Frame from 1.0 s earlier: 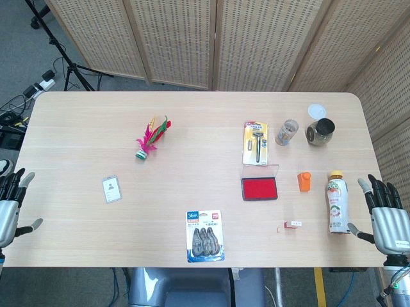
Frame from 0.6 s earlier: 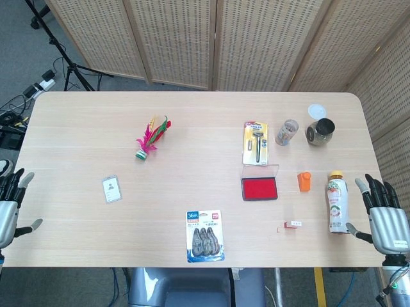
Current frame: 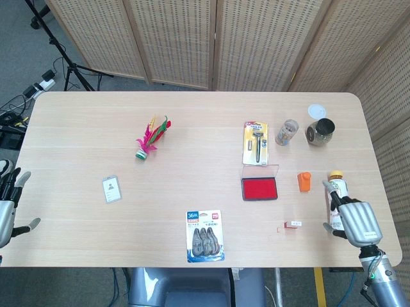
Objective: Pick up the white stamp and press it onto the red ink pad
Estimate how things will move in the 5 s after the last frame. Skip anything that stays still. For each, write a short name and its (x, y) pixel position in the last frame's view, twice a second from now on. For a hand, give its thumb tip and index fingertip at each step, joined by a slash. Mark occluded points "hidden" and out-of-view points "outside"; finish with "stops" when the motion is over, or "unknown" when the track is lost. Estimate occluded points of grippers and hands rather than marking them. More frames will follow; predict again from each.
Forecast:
small white stamp with red end: (293, 224) (293, 224) (293, 224) (293, 224) (293, 224) (293, 224) (292, 223) (290, 219) (283, 202) (275, 186) (266, 186)
right robot hand: (324, 224)/(324, 182) (302, 232)/(292, 202) (299, 233)/(294, 214) (297, 230)/(293, 214) (297, 227)/(293, 216) (295, 227)/(293, 217) (295, 225)/(293, 219) (293, 221)/(292, 215) (286, 204)/(285, 199) (276, 188)/(274, 183) (267, 188)/(265, 182)

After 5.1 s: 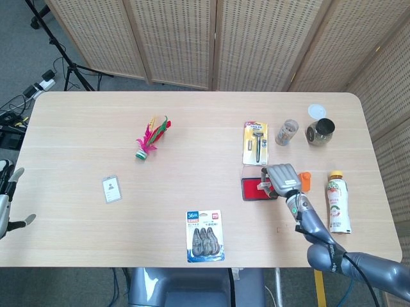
small white stamp with red end: (265, 185) (261, 186) (259, 188) (259, 189) (259, 189) (259, 189) (263, 187) (276, 191) (286, 204) (286, 207) (286, 208)
right robot hand: (265, 188)/(263, 182) (262, 189)/(260, 183) (260, 190)/(258, 184) (259, 191)/(258, 185) (259, 191)/(258, 185) (259, 191)/(257, 186) (263, 190)/(262, 184) (276, 194)/(274, 188) (287, 207)/(285, 201) (288, 210)/(285, 204) (288, 211)/(285, 205)

